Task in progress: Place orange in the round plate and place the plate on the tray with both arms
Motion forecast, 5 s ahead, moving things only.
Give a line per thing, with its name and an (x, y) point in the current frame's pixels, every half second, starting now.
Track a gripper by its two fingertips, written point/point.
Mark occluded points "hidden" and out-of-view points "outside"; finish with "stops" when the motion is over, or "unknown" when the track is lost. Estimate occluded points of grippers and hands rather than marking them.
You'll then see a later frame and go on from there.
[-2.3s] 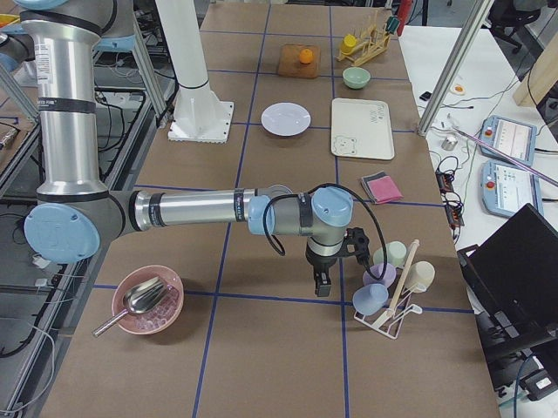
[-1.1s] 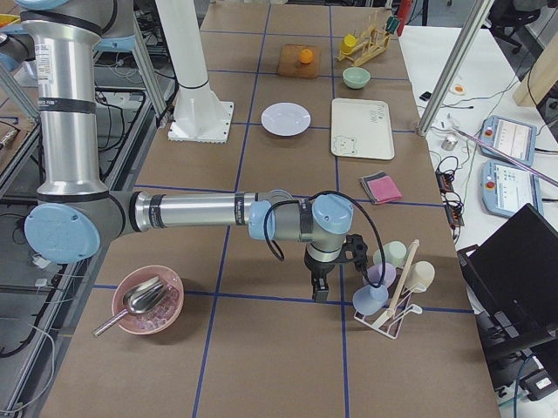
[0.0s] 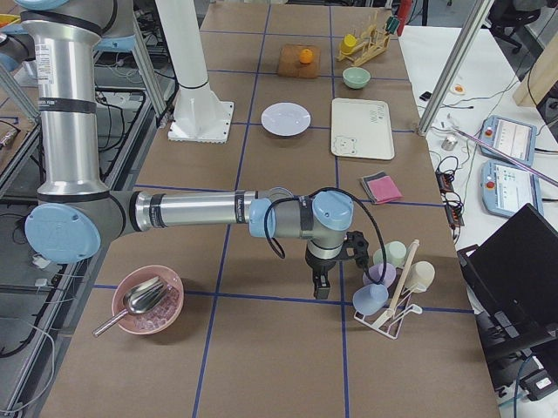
orange: (306, 57) (306, 57) (306, 57) (306, 57) (306, 57) (306, 57) (306, 57) (308, 59) (312, 64) (317, 71) (323, 87)
robot's left gripper: (320, 1)/(315, 7) (321, 2)/(315, 8) (323, 15)/(317, 20) (320, 33)/(314, 39) (314, 46)/(307, 54) (310, 54)/(303, 62) (311, 58)/(304, 66) (310, 61)/(304, 68) (309, 65)/(305, 70) (318, 76)/(316, 82) (329, 96)/(328, 104)
robot's right gripper: (313, 264)/(317, 294) (314, 256)/(318, 285) (315, 250)/(320, 280) (314, 245)/(320, 273) (312, 243)/(319, 271) (311, 243)/(319, 271) (310, 242)/(317, 270) (310, 242)/(317, 269) (314, 240)/(324, 266) (320, 236)/(334, 260) (316, 218)/(332, 239)

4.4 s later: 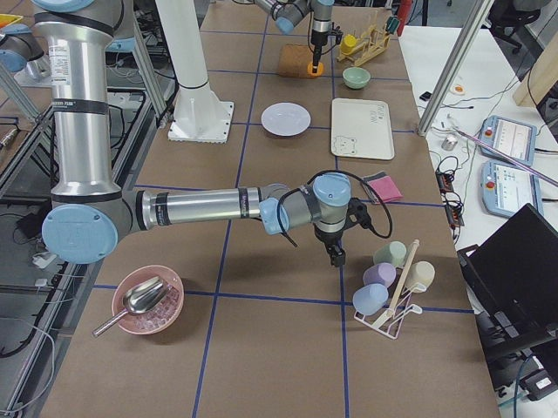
orange: (316, 69) (322, 85) (323, 99) (308, 107) (293, 115) (284, 119) (284, 119) (284, 119) hidden hidden (284, 119)
robot's left gripper: (317, 73)/(315, 79) (327, 94)/(327, 102) (320, 101)/(320, 110) (295, 115)/(294, 124) (288, 118)/(286, 127) (287, 115)/(284, 126) (298, 88)/(295, 96) (317, 51)/(310, 59) (330, 28)/(322, 35) (333, 24)/(325, 31) (333, 24)/(325, 31)
robot's right gripper: (320, 237)/(333, 262) (317, 220)/(333, 242) (313, 210)/(329, 231) (313, 210)/(329, 230) (312, 210)/(328, 230) (312, 209)/(328, 229) (321, 184)/(331, 205) (316, 147)/(317, 168) (293, 116)/(289, 136) (284, 107)/(277, 127) (284, 114)/(276, 131)

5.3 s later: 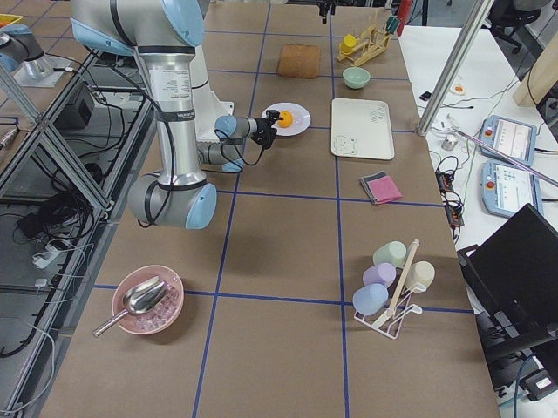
orange: (284, 119) (286, 119) (289, 118) (293, 118) (308, 117) (332, 116) (356, 114) (365, 118) stops
white round plate: (286, 119) (286, 119) (287, 118) (287, 116) (301, 115) (325, 113) (348, 112) (357, 115) (360, 121) stops
robot's left gripper: (333, 24)/(325, 31) (332, 24)/(324, 31) (332, 24)/(324, 31) (332, 24)/(324, 31) (332, 24)/(324, 31) (332, 24)/(324, 31) (332, 24)/(324, 31) (333, 24)/(324, 31) (333, 22)/(325, 29) (336, 16)/(327, 23) (336, 8)/(327, 15)
robot's right gripper: (282, 119)/(275, 136) (283, 122)/(276, 138) (282, 123)/(277, 136) (280, 128)/(279, 130) (283, 122)/(283, 122) (302, 114)/(302, 114) (335, 118)/(335, 118) (346, 126)/(346, 127) (346, 130)/(345, 131) (346, 128)/(345, 129) (341, 121)/(334, 133)

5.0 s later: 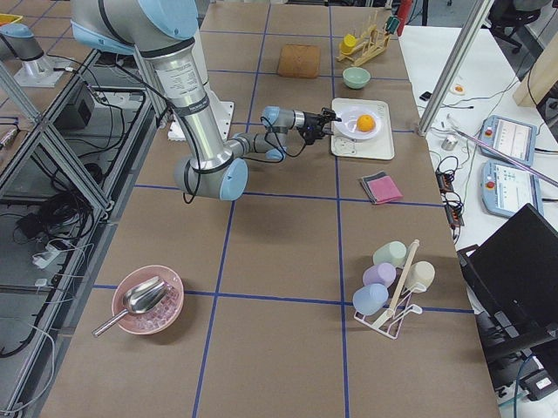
robot's left gripper: (336, 8)/(327, 15) (335, 7)/(326, 13) (335, 7)/(326, 13) (335, 7)/(326, 13) (333, 6)/(324, 13) outside/(323, 6) stops
robot's right gripper: (341, 121)/(334, 133) (322, 119)/(315, 140) (324, 142)/(325, 166) (325, 186)/(337, 209) (314, 239)/(332, 261) (307, 257)/(327, 280) (305, 259)/(323, 284) (307, 256)/(324, 283) (312, 253)/(329, 280) (316, 247)/(325, 277) (316, 247)/(324, 277)

